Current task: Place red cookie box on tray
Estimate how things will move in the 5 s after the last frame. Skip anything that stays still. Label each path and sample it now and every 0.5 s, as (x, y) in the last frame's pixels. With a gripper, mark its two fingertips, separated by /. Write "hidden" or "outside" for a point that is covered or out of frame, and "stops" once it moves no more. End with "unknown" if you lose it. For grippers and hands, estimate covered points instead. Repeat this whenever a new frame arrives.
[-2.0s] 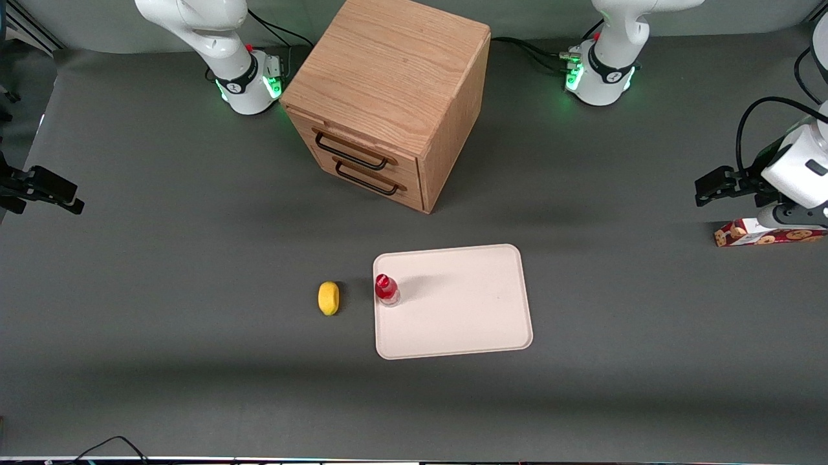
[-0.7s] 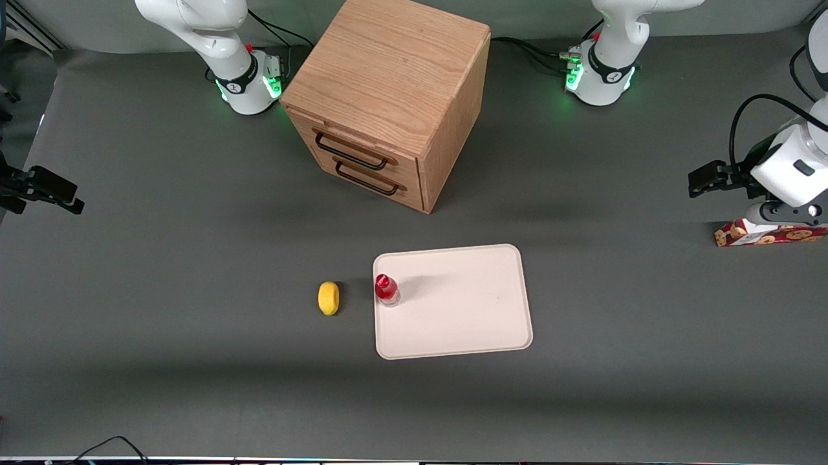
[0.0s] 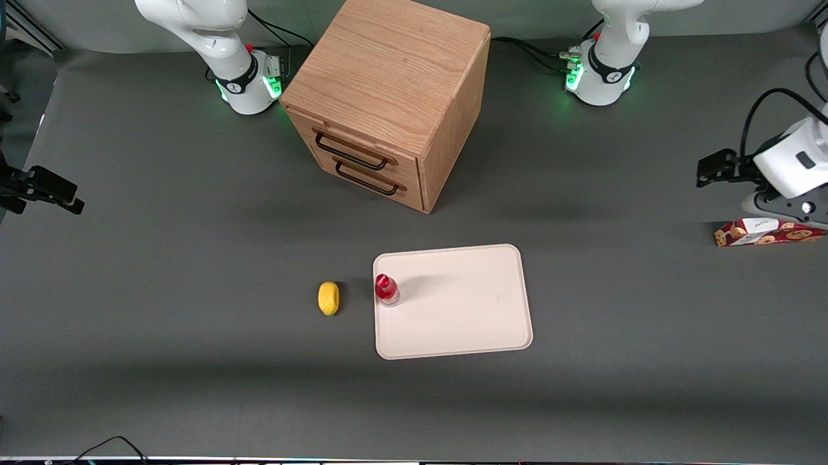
red cookie box: (774, 231) (774, 231) (774, 231) (774, 231) (774, 231) (774, 231) (774, 231) (774, 229) (775, 229) (795, 240) (827, 240)
gripper: (700, 183)/(754, 194) (781, 174)/outside (803, 178)/outside (810, 189)/outside (789, 195)/(804, 229) (782, 193)/(798, 225) (778, 197)/(794, 230) (771, 202)/(787, 232) (772, 222)/(775, 229) (801, 238)/(801, 239) outside

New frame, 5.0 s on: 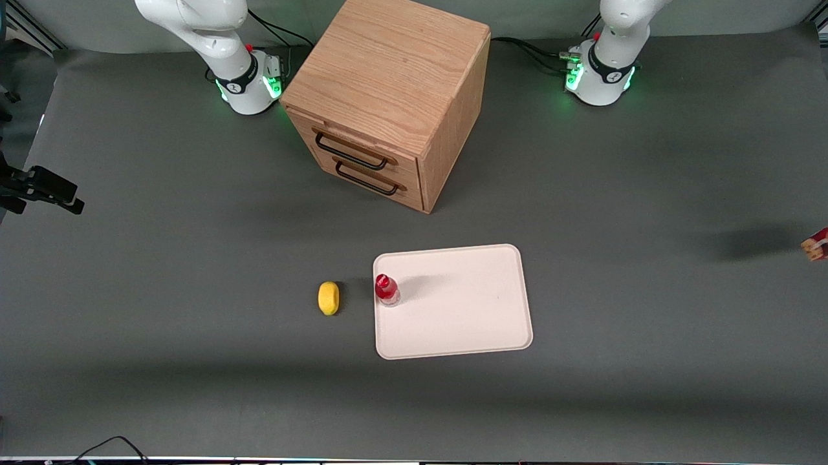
red cookie box: (827, 239) (827, 249) (761, 253) (638, 253) (531, 269) (508, 286) stops
gripper: outside outside (765, 250)/(767, 251) (622, 245)/(624, 245) (526, 271)/(528, 271) (502, 287)/(503, 287) (504, 290)/(506, 290) (496, 287)/(511, 287) (487, 287)/(523, 287) (520, 285)/(562, 282) (608, 223)/(660, 221)

